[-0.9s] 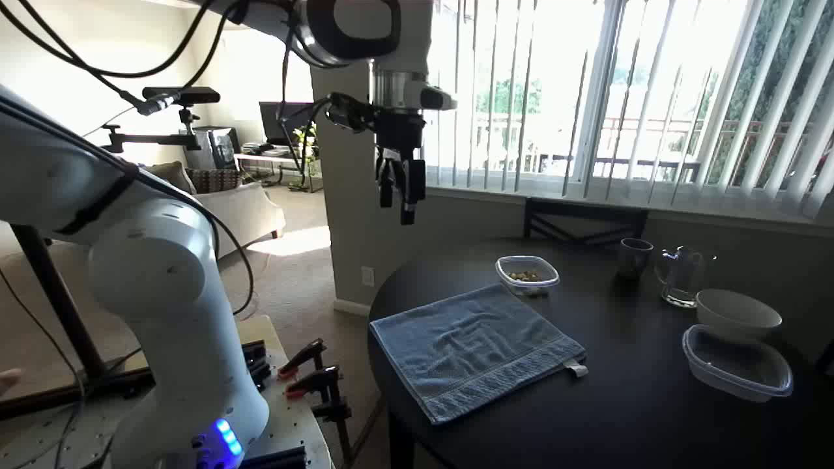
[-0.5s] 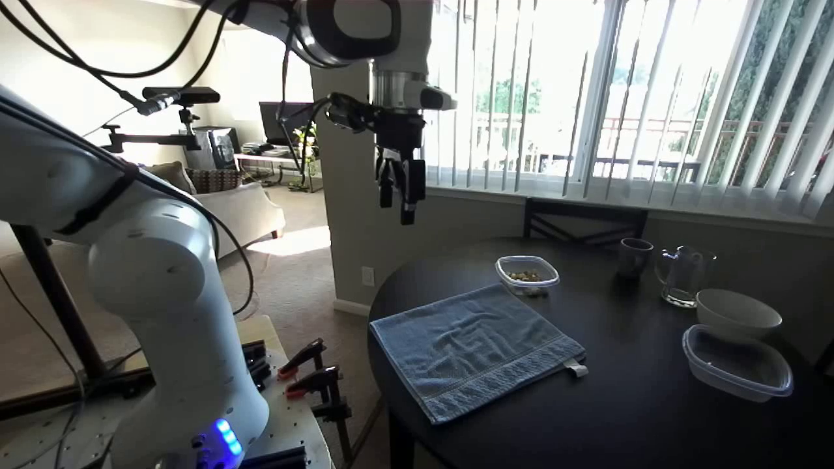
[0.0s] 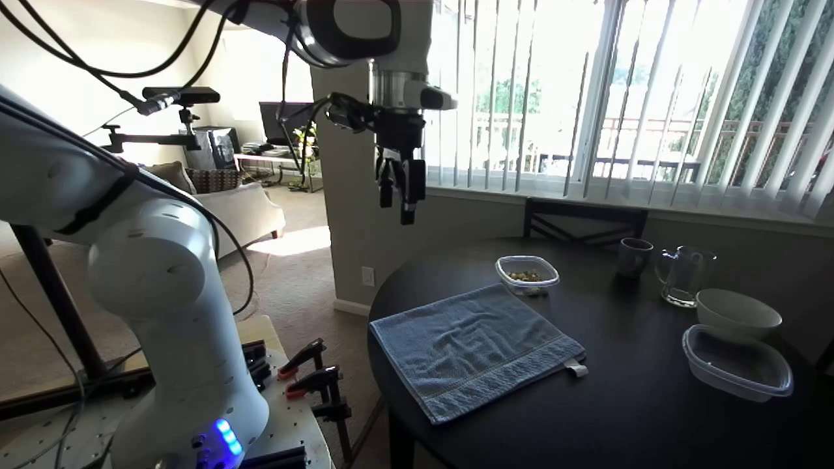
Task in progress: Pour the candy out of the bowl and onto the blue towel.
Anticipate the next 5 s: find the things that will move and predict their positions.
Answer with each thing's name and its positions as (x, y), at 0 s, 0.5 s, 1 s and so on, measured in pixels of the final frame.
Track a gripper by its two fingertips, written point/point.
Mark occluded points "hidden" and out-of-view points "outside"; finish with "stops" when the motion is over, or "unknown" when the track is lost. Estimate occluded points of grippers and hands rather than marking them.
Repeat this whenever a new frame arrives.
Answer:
gripper: (406, 224)/(387, 209) (412, 200)/(390, 193) (436, 209)/(414, 202) (450, 215)/(439, 204) (445, 220)/(444, 206) (446, 218)/(446, 204) (441, 222)/(441, 209) (457, 229)/(466, 219) (473, 243)/(490, 236) (487, 250)/(510, 247) (501, 245)/(527, 247)

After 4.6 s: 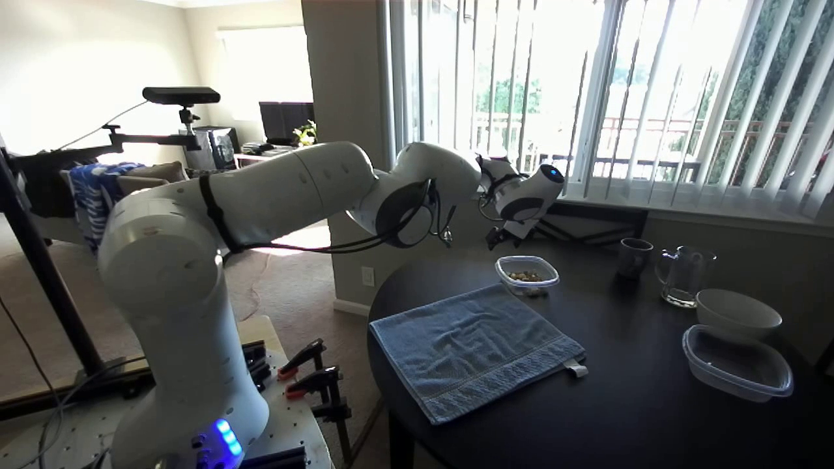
gripper: (491, 249)/(515, 247) (503, 247)/(529, 250) (494, 251)/(522, 257) (475, 250)/(503, 255) (493, 262)/(519, 261) (492, 269)/(517, 268) (495, 268)/(514, 266) (500, 268)/(507, 268) (503, 267)/(507, 266) (508, 250)/(511, 250) (498, 242)/(501, 242)

